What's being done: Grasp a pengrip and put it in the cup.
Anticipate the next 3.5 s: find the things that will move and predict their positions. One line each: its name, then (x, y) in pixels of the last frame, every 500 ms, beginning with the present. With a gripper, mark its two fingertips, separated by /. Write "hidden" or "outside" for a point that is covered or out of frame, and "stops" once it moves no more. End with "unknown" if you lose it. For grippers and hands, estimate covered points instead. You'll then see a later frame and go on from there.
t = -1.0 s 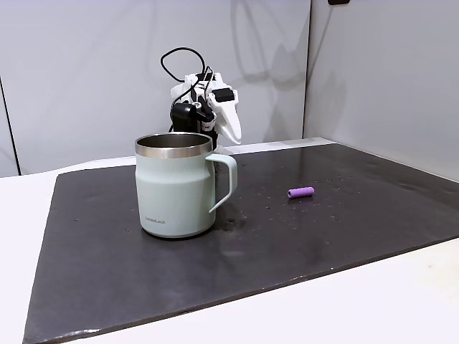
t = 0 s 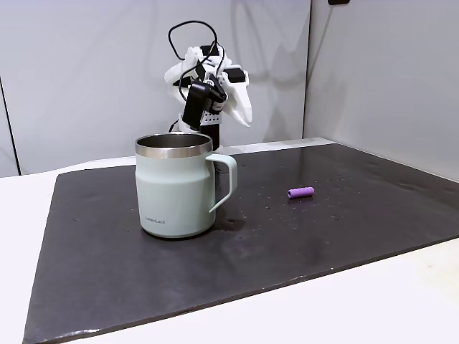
purple pen grip: (301, 192) (301, 192) (301, 192) (301, 192) (301, 192) (301, 192) (282, 135) (262, 79)
white robot gripper: (250, 123)/(248, 127) (270, 87)/(265, 92) (296, 102)/(282, 110) (308, 153)/(292, 151) (308, 195)/(294, 186) (305, 199)/(297, 192) (284, 140)/(277, 137) (262, 81)/(257, 81)

